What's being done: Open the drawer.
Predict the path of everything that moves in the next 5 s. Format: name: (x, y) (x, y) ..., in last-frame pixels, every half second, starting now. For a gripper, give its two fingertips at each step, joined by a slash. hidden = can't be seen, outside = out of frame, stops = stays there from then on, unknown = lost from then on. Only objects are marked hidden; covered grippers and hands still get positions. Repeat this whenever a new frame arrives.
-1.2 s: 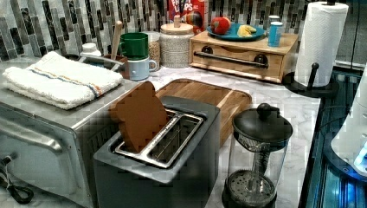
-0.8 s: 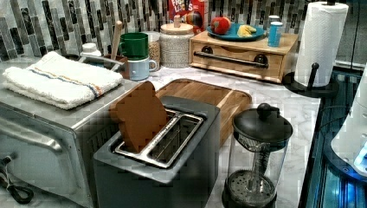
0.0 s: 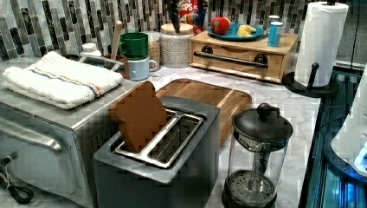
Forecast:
black robot gripper: (177, 33)/(202, 28) (198, 37)/(216, 31) (208, 34)/(222, 26) (208, 36)/(220, 28) (210, 40)/(220, 30) (215, 50)/(223, 38) (219, 61)/(227, 49) (223, 70)/(232, 59) (223, 73)/(233, 61) (218, 74)/(231, 61) (209, 77)/(225, 66)

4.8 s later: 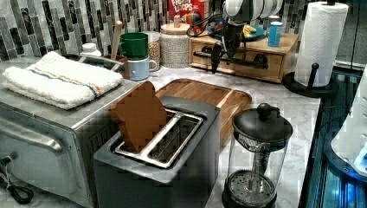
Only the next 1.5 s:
wooden drawer with black handle: (237, 59) (232, 64) (227, 69) (222, 74)
black robot gripper: (213, 74)/(229, 63) (203, 82)/(219, 71) (193, 91)/(210, 78) (185, 98)/(202, 84)

